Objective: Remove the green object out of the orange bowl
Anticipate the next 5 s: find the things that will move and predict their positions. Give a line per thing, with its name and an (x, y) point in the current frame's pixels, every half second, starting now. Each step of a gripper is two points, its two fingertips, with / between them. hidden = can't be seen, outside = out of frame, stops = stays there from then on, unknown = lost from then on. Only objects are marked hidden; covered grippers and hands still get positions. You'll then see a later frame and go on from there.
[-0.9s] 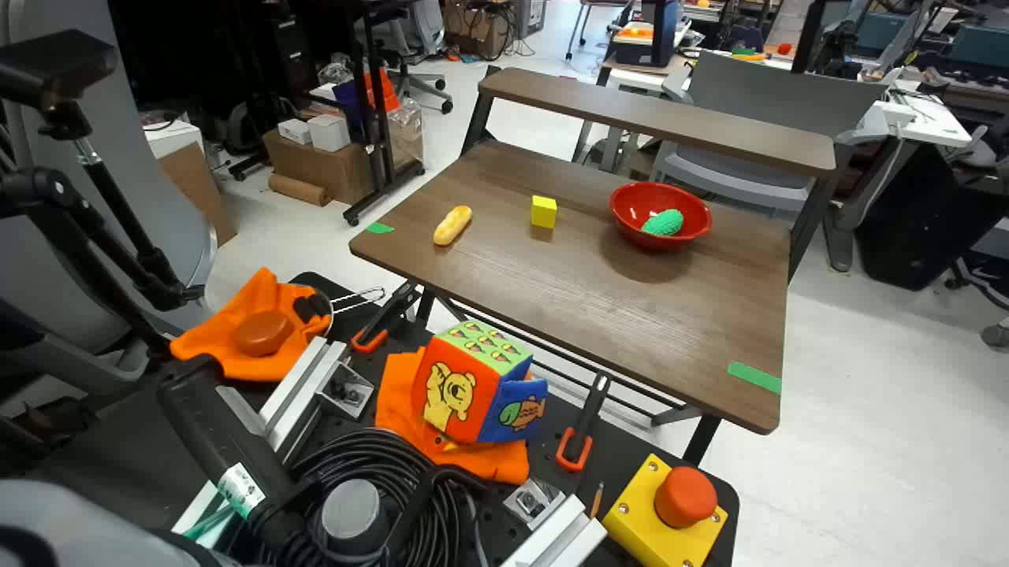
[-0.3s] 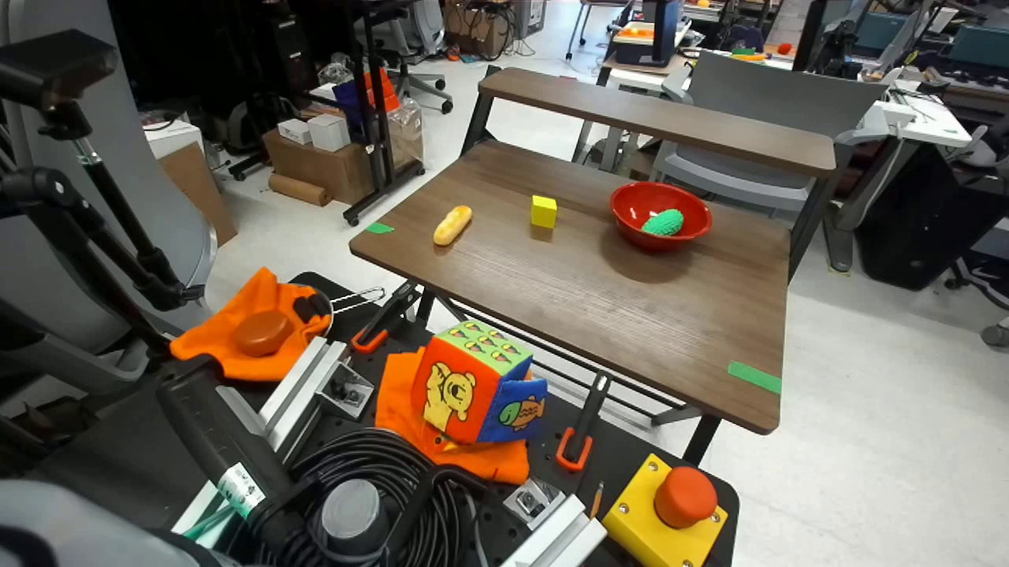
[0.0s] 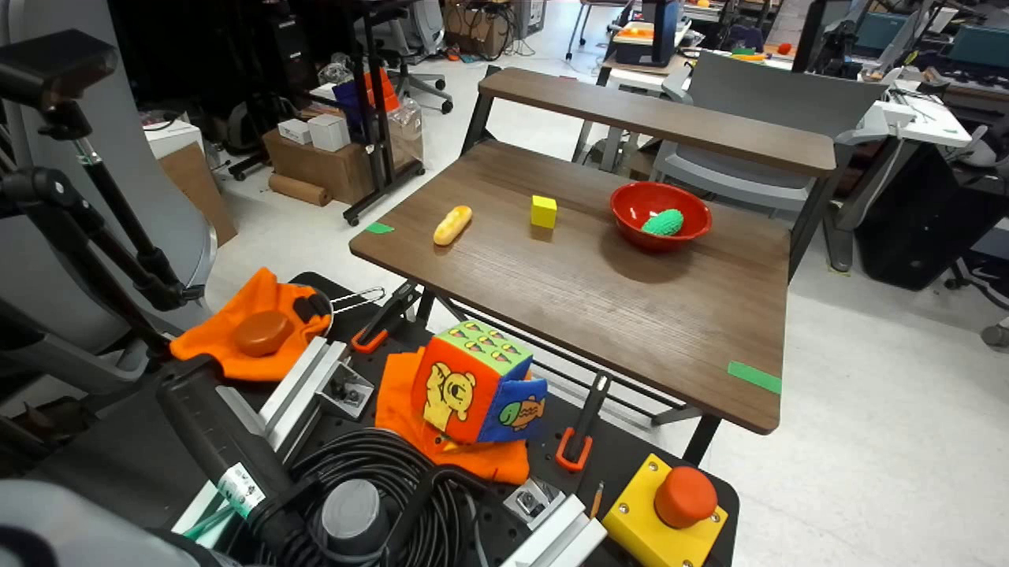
green bumpy toy vegetable: (662, 224) (662, 224) (662, 224) (662, 224) (662, 224) (662, 224) (661, 224) (661, 210) (677, 180) (696, 228) (709, 303)
gripper: (800, 67)/(670, 60) (745, 74)/(650, 58) (708, 118)/(651, 94) (709, 156)/(666, 132) (699, 204)/(659, 183) (680, 226)/(641, 208) (673, 241)/(646, 230) (670, 228)/(649, 220) (690, 189)/(663, 182) (723, 230)/(690, 223) (726, 321)/(689, 311)

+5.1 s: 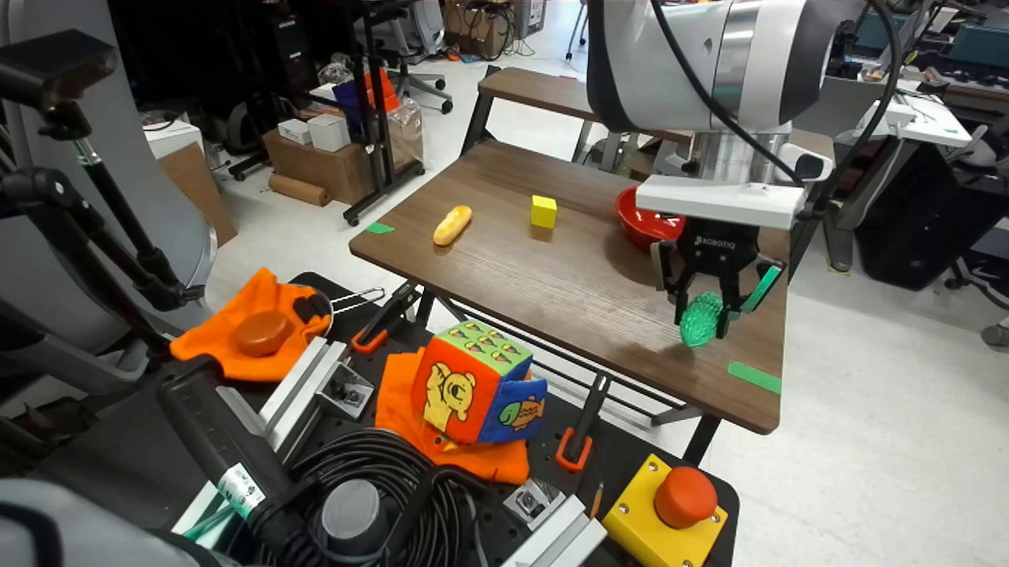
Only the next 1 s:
green bumpy toy vegetable: (702, 320) (690, 340) (686, 337)
gripper: (719, 334)/(682, 324) (716, 345)/(668, 331) (737, 329)/(661, 308)

